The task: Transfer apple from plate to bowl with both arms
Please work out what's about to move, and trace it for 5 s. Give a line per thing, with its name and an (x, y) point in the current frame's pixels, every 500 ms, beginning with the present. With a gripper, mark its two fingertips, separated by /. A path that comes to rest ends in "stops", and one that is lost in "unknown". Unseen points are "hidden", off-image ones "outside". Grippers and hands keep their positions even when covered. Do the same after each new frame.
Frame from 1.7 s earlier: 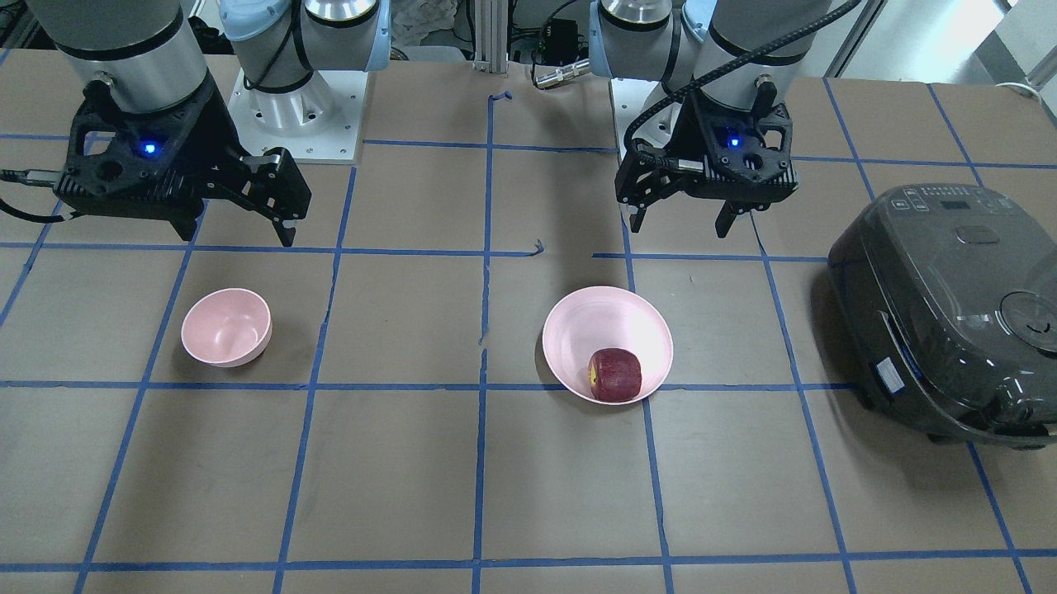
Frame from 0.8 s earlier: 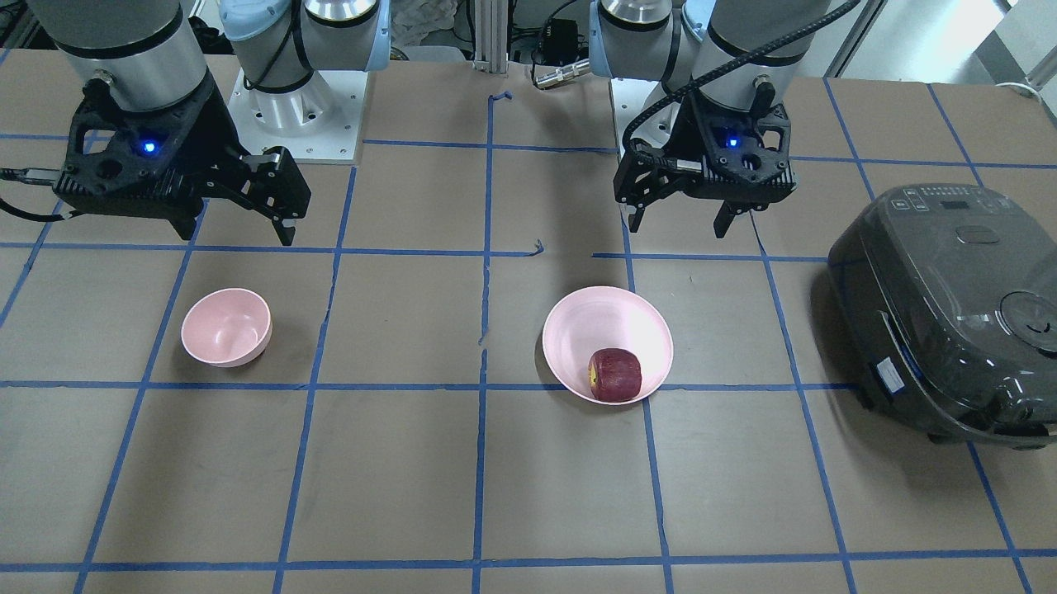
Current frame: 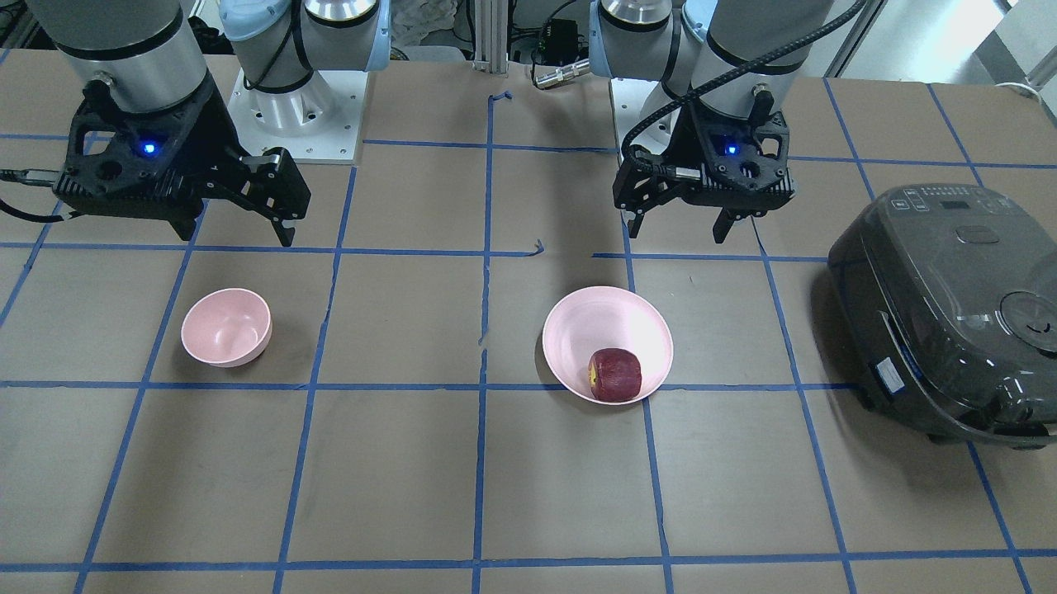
dark red apple: (614, 375) (614, 375) (614, 375) (614, 375) (614, 375) (614, 375) (614, 375) (614, 375) (615, 373) (616, 368) (575, 345)
small pink bowl: (226, 327) (226, 327) (226, 327) (226, 327) (226, 327) (226, 327) (226, 327) (226, 327) (226, 331) (226, 343) (300, 340)
robot's left gripper: (713, 239)/(635, 235) (712, 239)/(635, 236) (712, 239)/(634, 236) (710, 249)/(633, 247) (693, 313)/(622, 312) (675, 347)/(610, 347) (664, 369)/(602, 369) (645, 382)/(587, 380) (633, 384)/(590, 383) (639, 374)/(596, 375) (591, 341)/(544, 339)
robot's right gripper: (287, 239)/(196, 234) (286, 239)/(196, 233) (286, 239)/(195, 233) (285, 239)/(195, 234) (251, 251)/(161, 245) (157, 282)/(75, 278) (183, 321)/(116, 318) (212, 332)/(166, 331) (202, 334)/(189, 334) (192, 342)/(189, 342) (299, 345)/(297, 345)

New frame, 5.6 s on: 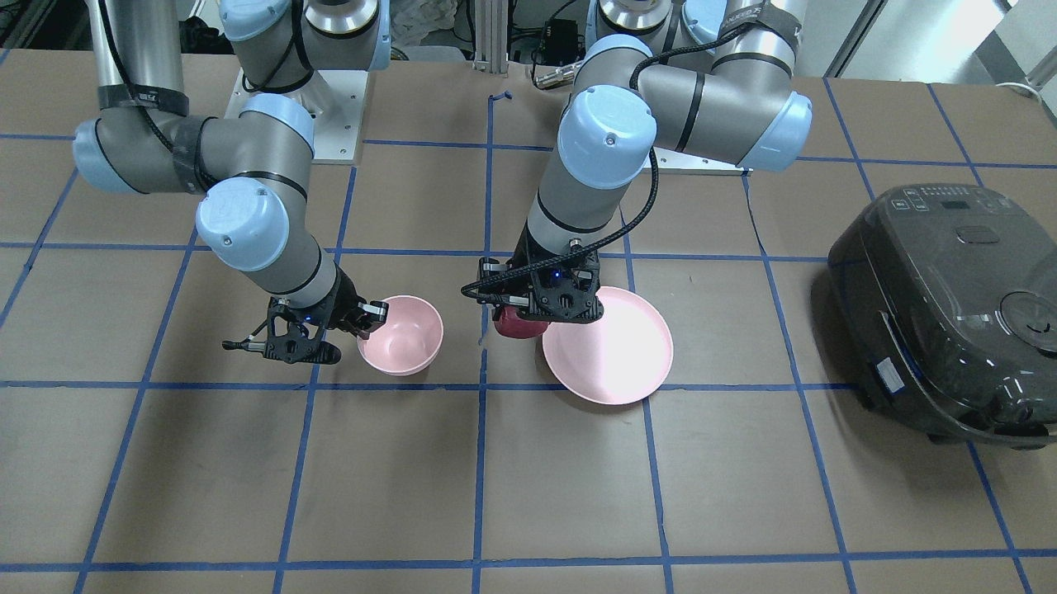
dark red apple: (520, 314) (506, 311) (472, 319) (436, 328) (409, 336) (402, 339) (391, 336) stops
robot's left gripper: (543, 320)/(497, 318) (527, 318)/(481, 314) (498, 325)/(453, 324) (449, 339)/(404, 339) (432, 342)/(388, 344) (430, 344)/(384, 346) (440, 341)/(377, 340) (511, 332)/(445, 321) (653, 286)/(581, 280) (732, 260)/(655, 262) (749, 252)/(670, 256)
robot's right gripper: (366, 332)/(364, 332) (368, 335)/(352, 334) (340, 315)/(273, 308) (300, 253)/(216, 243) (297, 241)/(212, 231) stops

